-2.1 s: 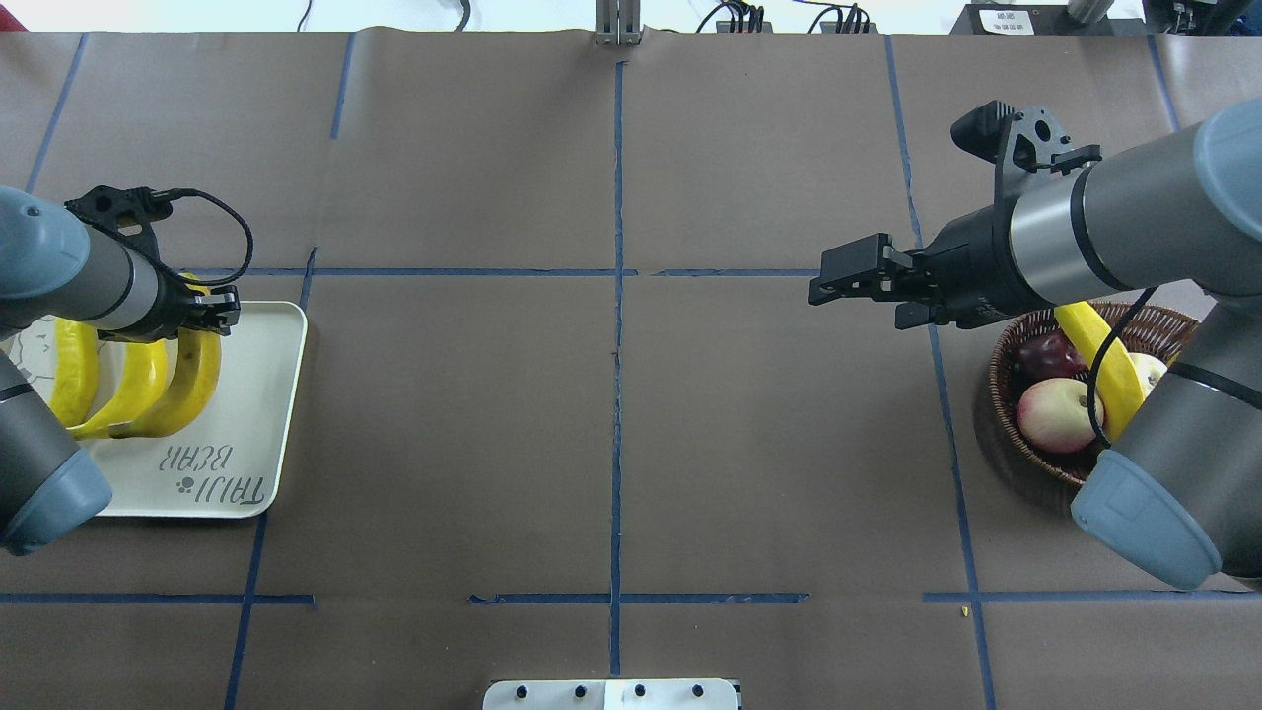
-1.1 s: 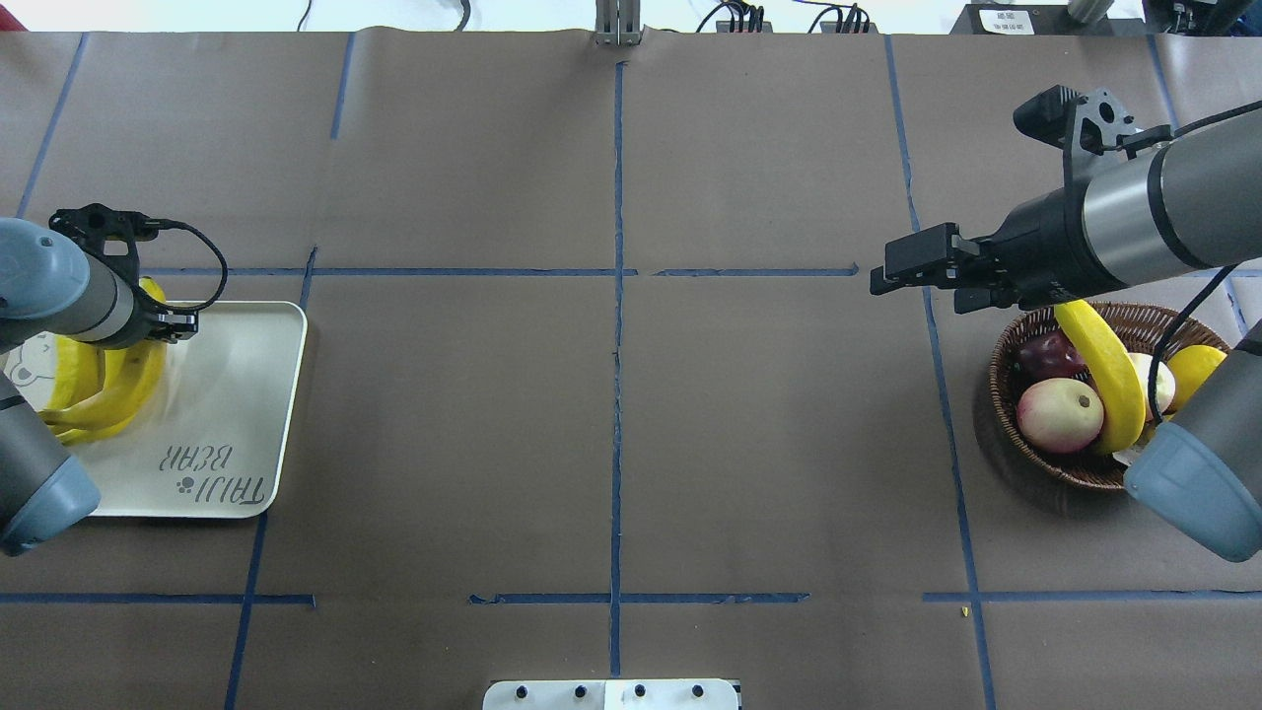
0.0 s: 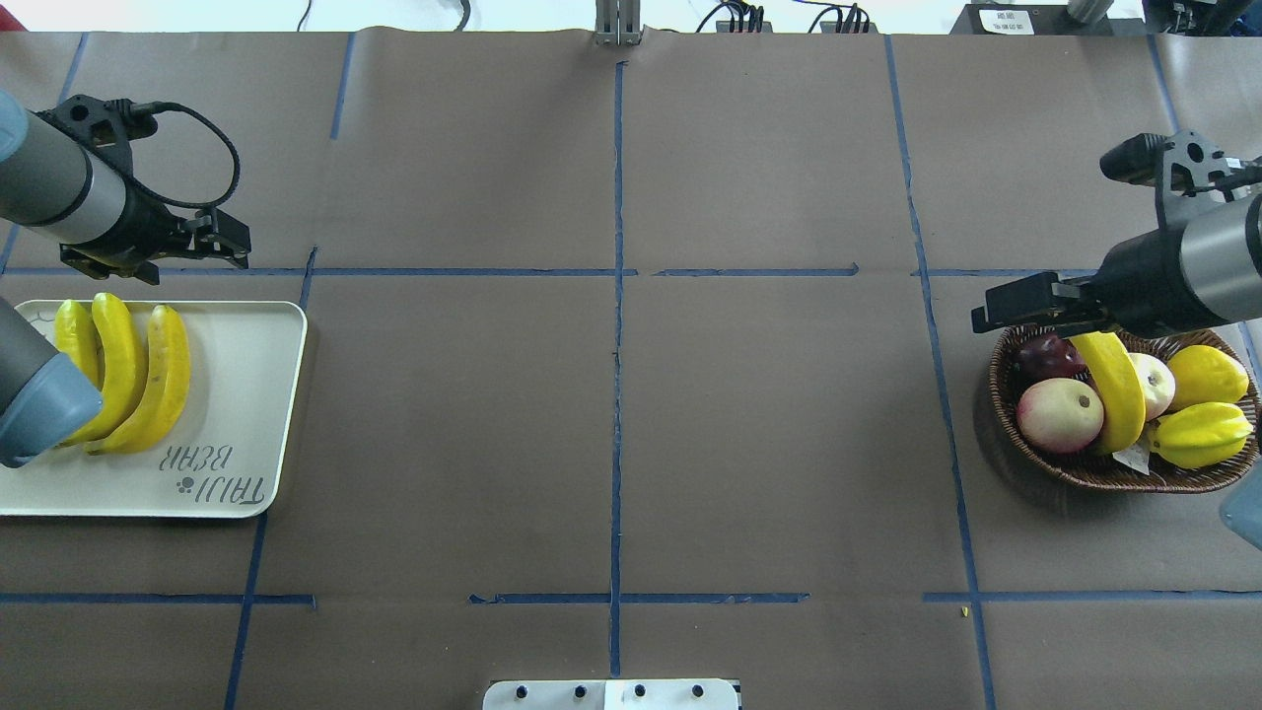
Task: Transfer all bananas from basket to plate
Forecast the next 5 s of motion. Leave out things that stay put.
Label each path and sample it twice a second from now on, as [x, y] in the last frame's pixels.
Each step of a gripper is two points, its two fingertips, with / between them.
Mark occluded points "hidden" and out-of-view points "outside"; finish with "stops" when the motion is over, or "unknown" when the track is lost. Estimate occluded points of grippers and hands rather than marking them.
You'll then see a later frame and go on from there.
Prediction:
long yellow banana: [1110, 369] [1110, 369] [1110, 369] [1111, 368] [1112, 368] [1114, 367] [995, 344] [868, 320] [741, 296] [662, 343] [643, 359]
robot's left gripper: [160, 274]/[242, 260] [245, 257]/[327, 230] [274, 271]/[354, 245] [277, 272]/[357, 246] [278, 271]/[358, 245] [281, 270]/[360, 243] [289, 269]/[368, 243] [348, 261]/[424, 232] [436, 225]/[498, 175] [490, 217]/[548, 158] [580, 290]/[642, 234]
robot's right gripper: [980, 325]/[1058, 329] [1085, 363]/[1165, 353] [1104, 377]/[1181, 362] [1093, 387]/[1168, 372] [1090, 393]/[1148, 381] [1109, 390]/[1136, 384] [1134, 345]/[1162, 341] [967, 246]/[994, 252] [738, 289]/[767, 299] [646, 366]/[676, 374] [626, 384]/[657, 391]

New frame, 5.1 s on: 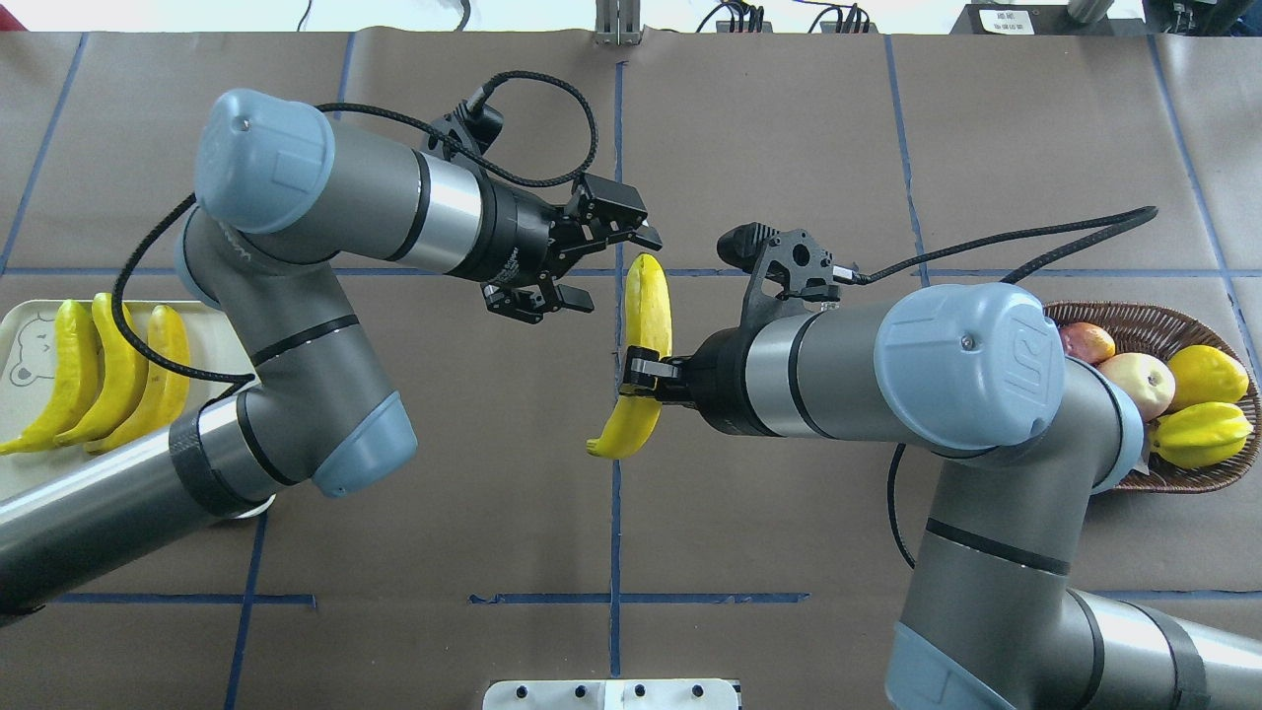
long yellow banana: [641, 361] [639, 364] [637, 368] [607, 358] [469, 312] [365, 326] [270, 357] [211, 384] [239, 392] stops
robot's left gripper: [588, 296]/[651, 240] [620, 325]/[680, 273] [642, 319]/[666, 299] [622, 303]/[644, 284] [489, 258]/[508, 242] [277, 282]/[298, 271] [197, 318]/[220, 309] [200, 329]/[227, 319] [181, 339]/[245, 316] [156, 315]/[225, 296] outside/[38, 238]
robot's right gripper: [626, 384]/[656, 391] [623, 384]/[654, 391] [620, 384]/[659, 393] [605, 367]/[692, 387] [672, 378]/[757, 399] [808, 333]/[890, 351] [865, 297]/[946, 314] [875, 287]/[955, 305] [917, 260]/[997, 278] [1075, 220]/[1152, 222] outside

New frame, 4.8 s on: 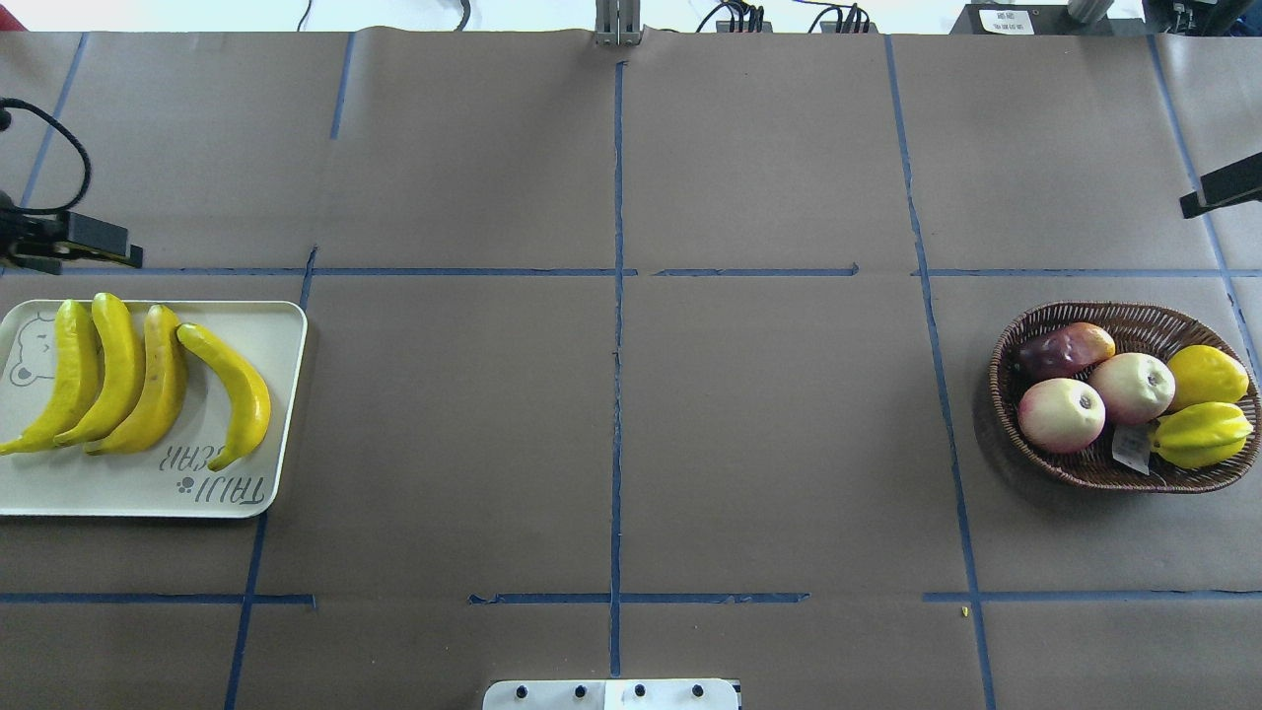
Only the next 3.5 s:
robot's left gripper: [63, 267]/[139, 260] outside outside outside outside stops
robot's right gripper: [1185, 210]/[1260, 204] outside outside outside outside outside outside outside

